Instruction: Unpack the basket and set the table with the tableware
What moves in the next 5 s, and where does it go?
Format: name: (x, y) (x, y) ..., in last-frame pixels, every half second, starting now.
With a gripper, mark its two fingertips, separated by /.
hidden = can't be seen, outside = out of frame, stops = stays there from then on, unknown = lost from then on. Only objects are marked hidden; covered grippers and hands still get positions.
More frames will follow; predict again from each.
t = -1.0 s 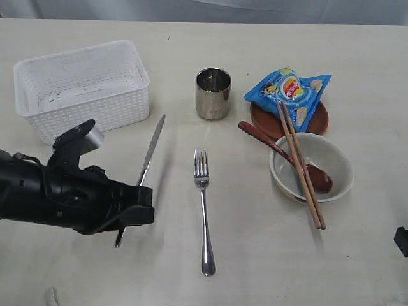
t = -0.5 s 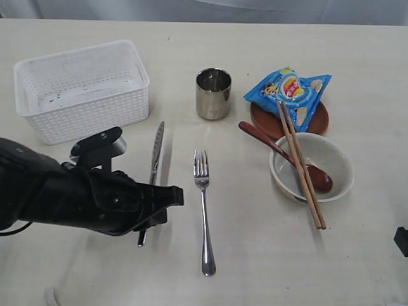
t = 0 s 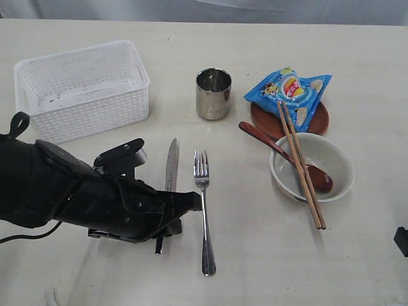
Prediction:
steel table knife: (168, 194) (194, 203) stops
robot's left gripper: (182, 231)/(188, 229) (173, 232)/(202, 223) (159, 125)/(159, 125) outside outside outside outside outside outside outside outside

